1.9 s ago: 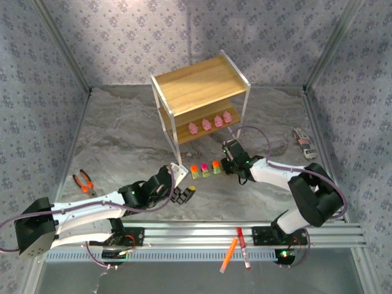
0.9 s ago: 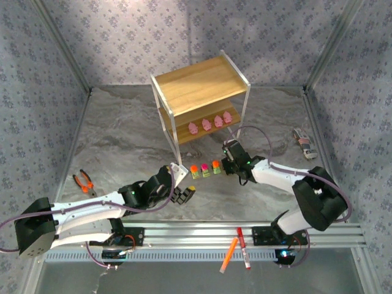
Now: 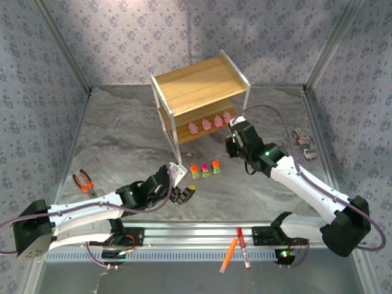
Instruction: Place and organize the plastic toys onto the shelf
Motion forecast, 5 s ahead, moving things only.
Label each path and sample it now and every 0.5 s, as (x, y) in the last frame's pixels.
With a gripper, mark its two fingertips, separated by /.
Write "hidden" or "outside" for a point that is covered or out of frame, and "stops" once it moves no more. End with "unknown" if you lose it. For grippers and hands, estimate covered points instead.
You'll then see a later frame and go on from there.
robot's right gripper: (229, 141)/(234, 140) (232, 125)/(238, 124) (231, 109)/(237, 107) (224, 86)/(230, 84) (224, 74)/(230, 73) (231, 71)/(237, 70) (230, 76)/(235, 75) (230, 78)/(235, 77) (230, 78)/(235, 77) (228, 80)/(233, 78) (227, 80)/(234, 78)

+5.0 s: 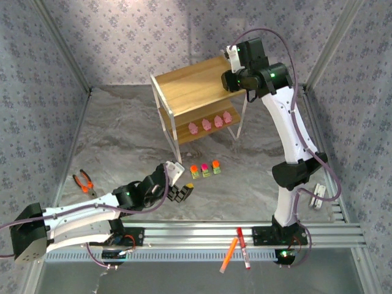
robot's right gripper: (227, 80)/(234, 78) (225, 81)/(234, 78) (222, 78)/(236, 74) (222, 77)/(237, 72) (223, 81)/(241, 74) (217, 100)/(235, 92) (216, 123)/(233, 115) (211, 142)/(228, 135) (211, 154)/(226, 148) (213, 160)/(227, 156) (213, 166)/(227, 163)

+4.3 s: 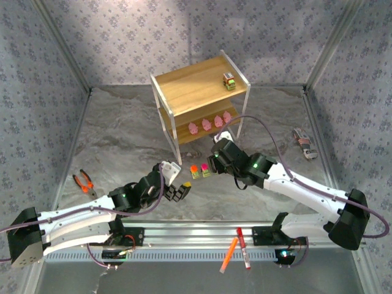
robot's right gripper: (213, 159)/(227, 154) (213, 164)/(228, 161) (214, 168)/(226, 166) (214, 173)/(225, 171) (214, 174)/(225, 172) (215, 169)/(224, 168) (213, 167)/(222, 167) (212, 166)/(221, 165) stops

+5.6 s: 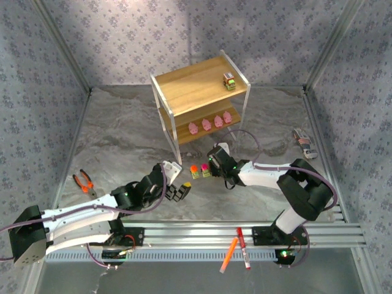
green toy truck with orange back: hidden hidden hidden hidden hidden hidden hidden (224, 123) (221, 111) (218, 93) (218, 80)
robot's right gripper: (213, 165)/(221, 164) (214, 166)/(221, 165) (213, 166)/(222, 165) (215, 167)/(222, 166) (218, 166)/(224, 165) (218, 157)/(224, 157) (220, 148)/(226, 147) (221, 132)/(227, 131) (217, 113)/(223, 111) (214, 90)/(221, 89) (216, 82)/(222, 80)

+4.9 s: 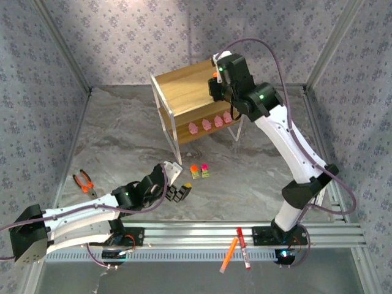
robot's right gripper: (214, 83)/(221, 81) (216, 83)/(223, 81) (213, 86)/(219, 84) (213, 88)/(219, 86) (214, 88)/(220, 87) (213, 89)/(222, 86) (213, 88)/(223, 85) (212, 84)/(224, 80) (211, 84)/(224, 80) (212, 83)/(227, 78) (206, 108)/(220, 101)

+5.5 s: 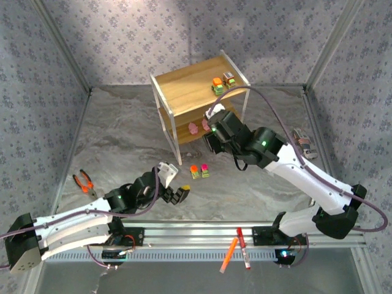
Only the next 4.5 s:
robot's right gripper: (208, 136)/(221, 130) (206, 153)/(219, 148) (204, 166)/(215, 161) (201, 172)/(212, 169) stops

